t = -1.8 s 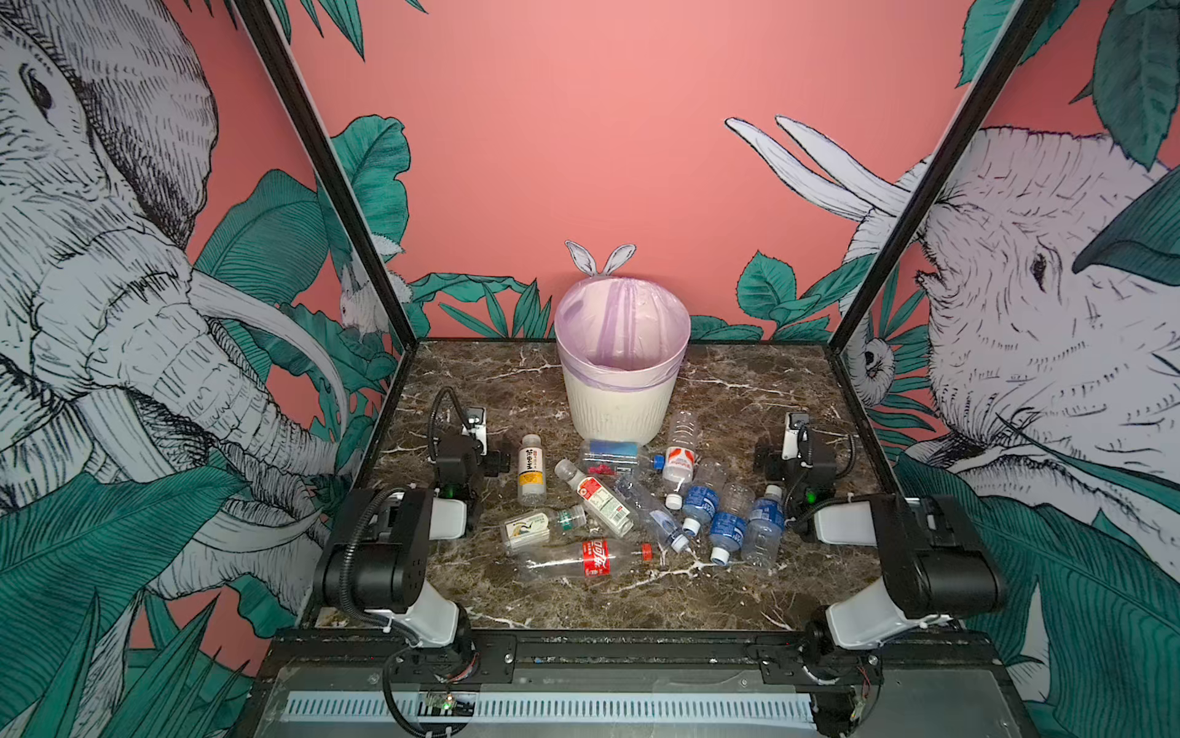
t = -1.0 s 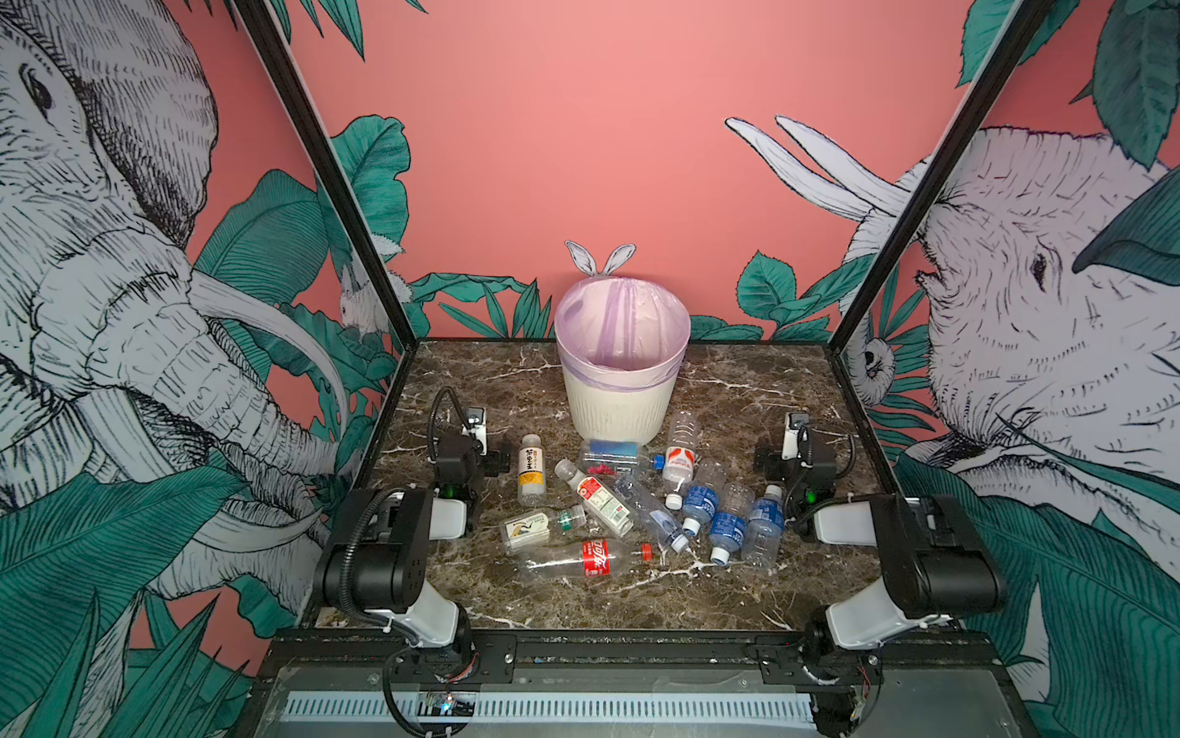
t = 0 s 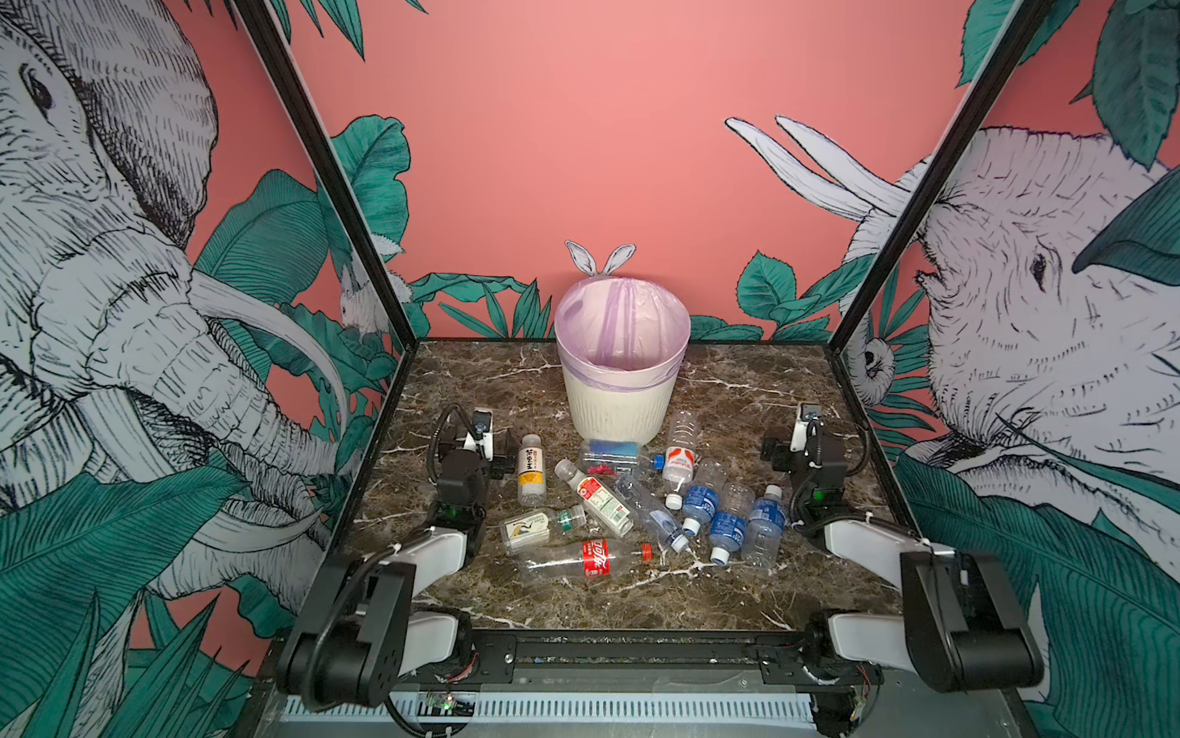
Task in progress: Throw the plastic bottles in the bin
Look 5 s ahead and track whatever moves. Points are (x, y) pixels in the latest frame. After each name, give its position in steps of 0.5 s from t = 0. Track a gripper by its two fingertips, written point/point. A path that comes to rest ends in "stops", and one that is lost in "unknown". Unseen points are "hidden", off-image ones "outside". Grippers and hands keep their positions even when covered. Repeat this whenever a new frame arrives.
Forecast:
small bottle with orange and white label: (531, 469) (531, 469) (531, 469) (531, 469) (531, 469) (531, 469) (531, 469) (529, 468) (521, 458) (514, 449) (540, 365)
robot's left gripper: (458, 426)/(505, 431) (445, 420)/(495, 413) (479, 447)/(522, 442) (508, 463)/(545, 459) (511, 472)/(546, 470) (514, 475)/(545, 474) (515, 476)/(543, 476) (516, 480)/(539, 480) (508, 464)/(532, 464) (504, 452)/(530, 456) (507, 424)/(534, 430)
robot's right gripper: (771, 426)/(819, 429) (794, 399)/(845, 419) (756, 446)/(807, 453) (742, 472)/(788, 476) (737, 479)/(783, 482) (733, 481)/(779, 484) (727, 483)/(772, 485) (726, 484)/(771, 485) stops

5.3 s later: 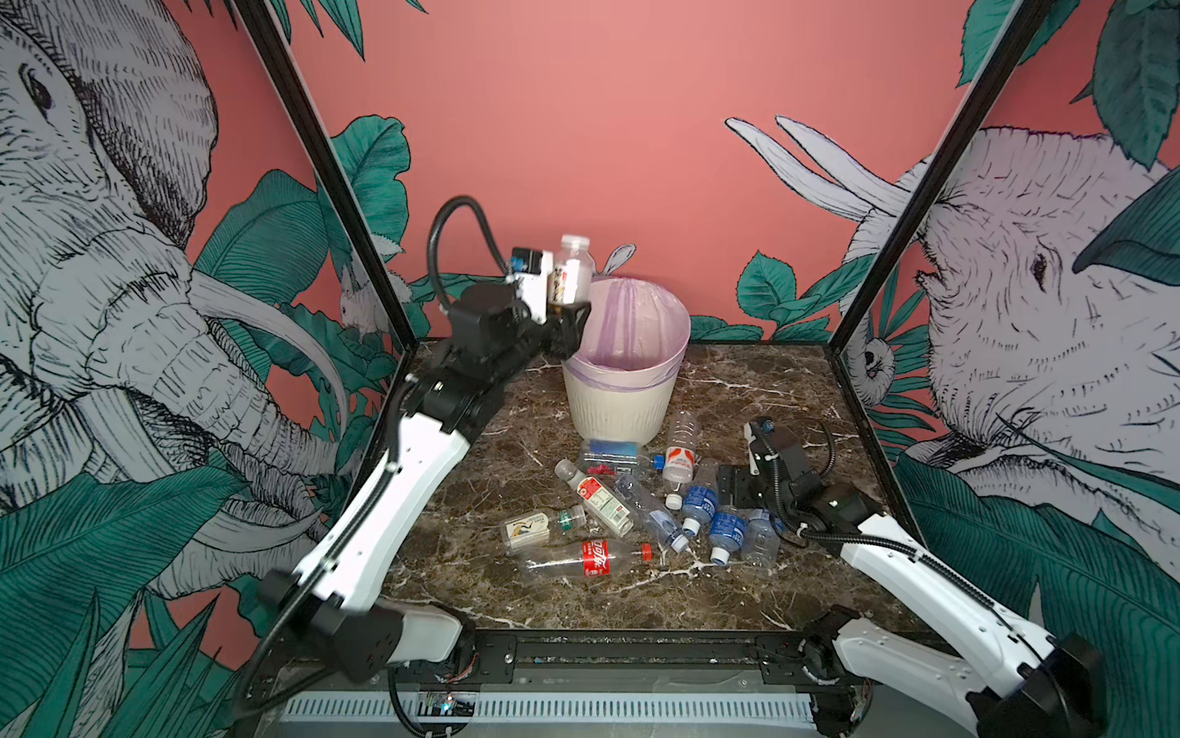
small bottle with orange and white label: (570, 286) (632, 347) hidden hidden hidden hidden hidden hidden hidden hidden hidden
robot's left gripper: (560, 297)/(588, 303) (565, 290)/(612, 299) (537, 331)/(585, 345) (528, 389)/(571, 405) (526, 436)/(564, 449) (524, 469)/(561, 479) (523, 481)/(560, 489) stops
robot's right gripper: (716, 475)/(762, 474) (729, 480)/(778, 479) (730, 484)/(777, 486) (719, 485)/(764, 486) (704, 472)/(747, 473) (683, 448)/(724, 450) (666, 443)/(704, 447) (662, 444)/(697, 448) (664, 444)/(695, 449) (665, 445)/(696, 451) (673, 440)/(694, 445)

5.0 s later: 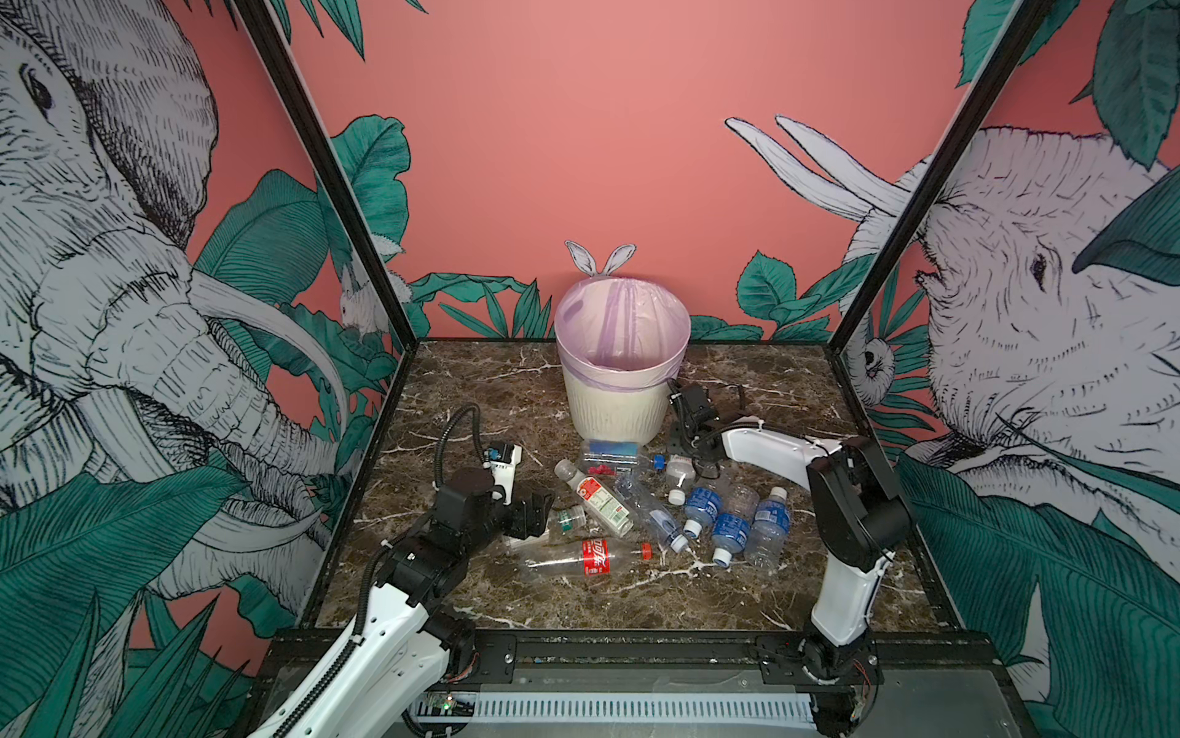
clear water bottle with red-marked white label: (684, 452) (693, 443) (714, 452) (734, 459) (711, 398) (639, 307) (614, 345) hidden hidden hidden hidden
robot's left gripper: (520, 488)/(556, 496) (523, 491)/(559, 498) (528, 491)/(563, 498) (537, 491)/(570, 499) (542, 491)/(575, 499) (535, 491)/(568, 500) (533, 498)/(567, 507) (550, 510)/(582, 526) (568, 536)/(598, 560) (571, 539)/(598, 563) (577, 547)/(600, 570)
robot's right gripper: (673, 440)/(694, 445) (683, 425)/(705, 430) (700, 439)/(723, 439) (720, 459)/(742, 454) (709, 386)/(733, 381) (624, 277)/(672, 274) (661, 308)/(710, 304) (677, 390)/(724, 381) (695, 451)/(741, 440) (702, 459)/(748, 450) (701, 460)/(747, 450)

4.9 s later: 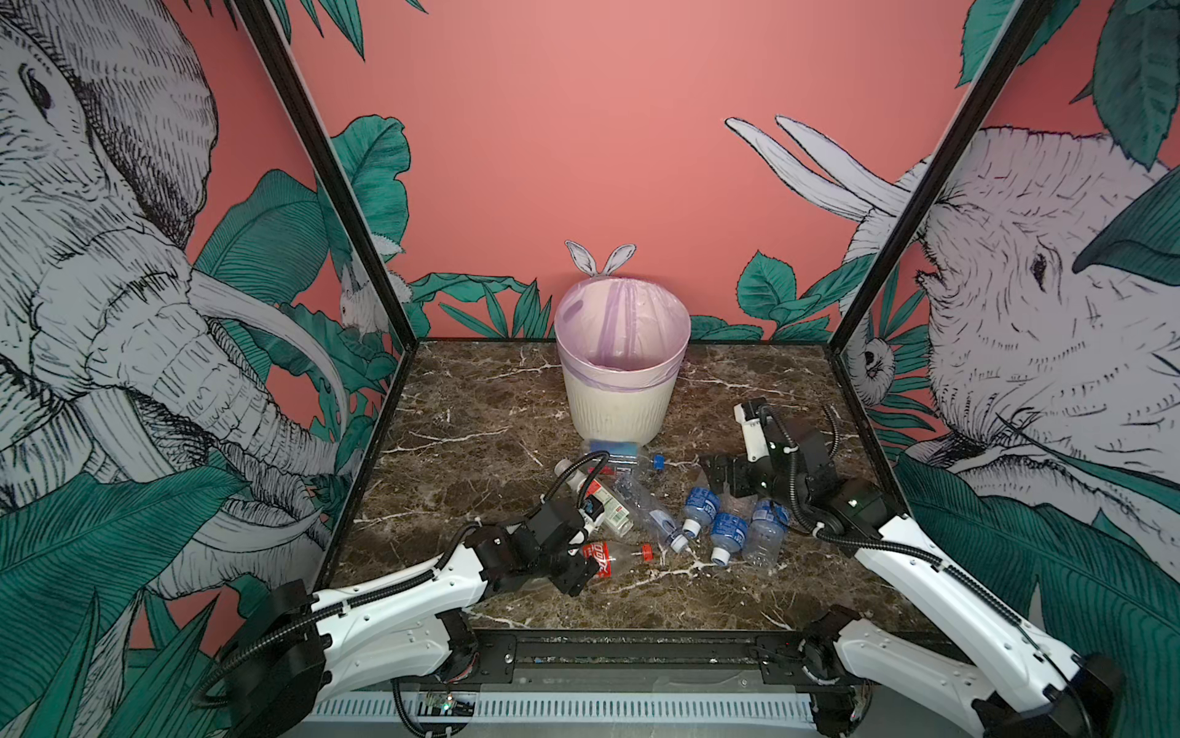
cola bottle with red cap: (583, 559) (587, 564) (588, 567) (588, 570) (588, 570) (590, 567) (584, 536) (549, 512) (530, 477) (563, 391) (602, 362)
robot's left gripper: (575, 547)/(599, 570) (584, 551)/(607, 576) (585, 552)/(609, 580) (588, 554)/(612, 582) (593, 557)/(610, 578) (599, 551)/(614, 572) (594, 520)/(611, 540) (557, 492)/(578, 509) (533, 469)/(556, 483) (559, 296)/(588, 308) (578, 263)/(624, 277)

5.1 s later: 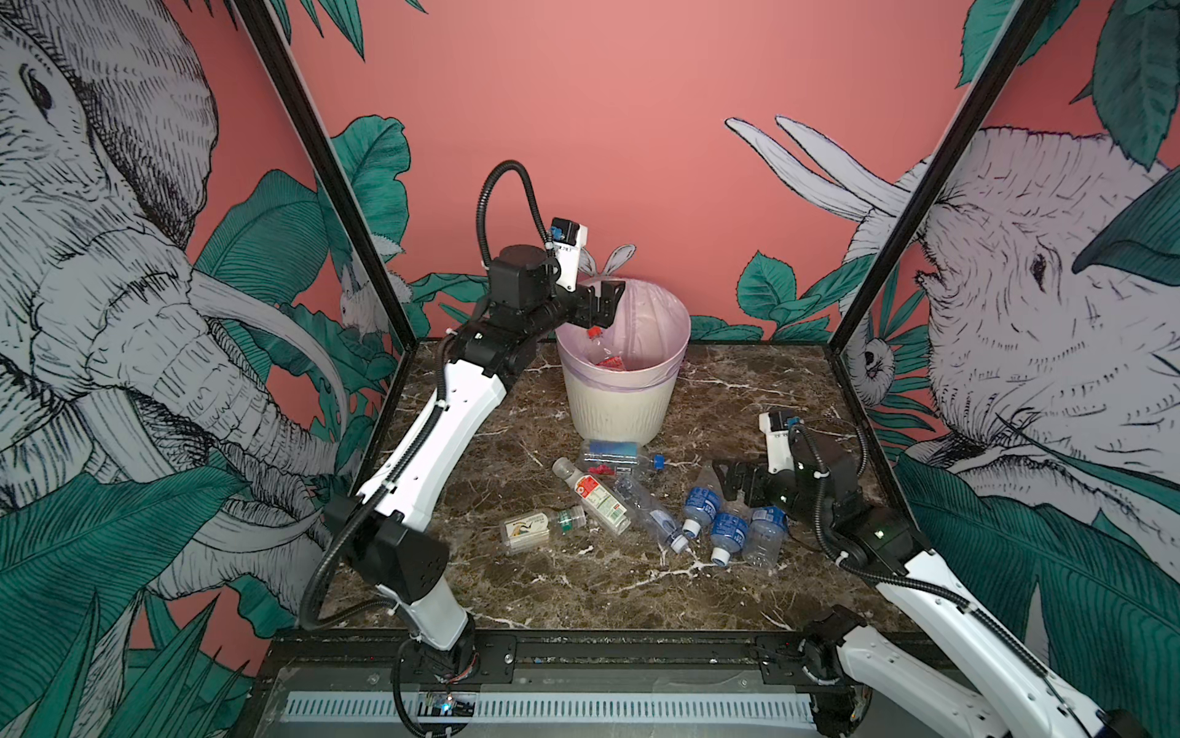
robot's left gripper: (573, 266)/(620, 280) (531, 313)/(582, 331) (521, 380)/(569, 395) (517, 430)/(561, 440) (514, 467)/(556, 472) (501, 485)/(543, 485) (498, 494)/(539, 493) stops
robot's right gripper: (714, 462)/(758, 459) (707, 468)/(749, 469) (681, 487)/(721, 479) (638, 500)/(671, 480) (610, 504)/(636, 481) (596, 511)/(622, 487) (590, 510)/(615, 486) stops

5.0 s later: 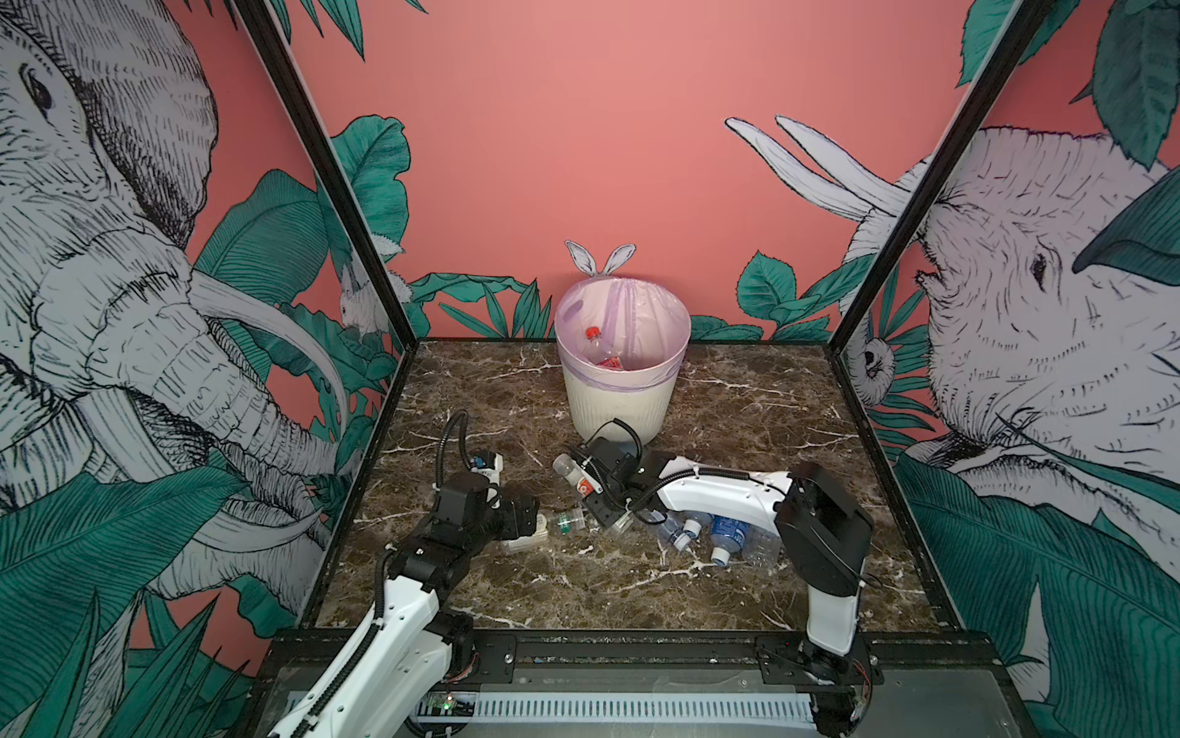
tea bottle with red and cream label: (596, 494) (620, 480) (651, 468) (679, 464) (691, 412) (659, 335) (622, 334) stops
robot's left gripper: (500, 502)/(540, 501) (506, 504)/(545, 503) (516, 499)/(553, 502) (532, 504)/(568, 514) (533, 500)/(569, 512) (531, 497)/(568, 509) (526, 502)/(564, 513) (523, 507)/(562, 518) (522, 514)/(563, 524) (525, 522)/(566, 533) (522, 524)/(560, 532)
robot's right gripper: (592, 510)/(611, 493) (615, 500)/(634, 484) (648, 490)/(669, 477) (669, 485)/(692, 472) (684, 468)/(709, 456) (630, 282)/(682, 271) (644, 296)/(699, 282) (669, 369)/(720, 356) (691, 412)/(742, 402) (691, 415)/(742, 405) (692, 429)/(741, 420)

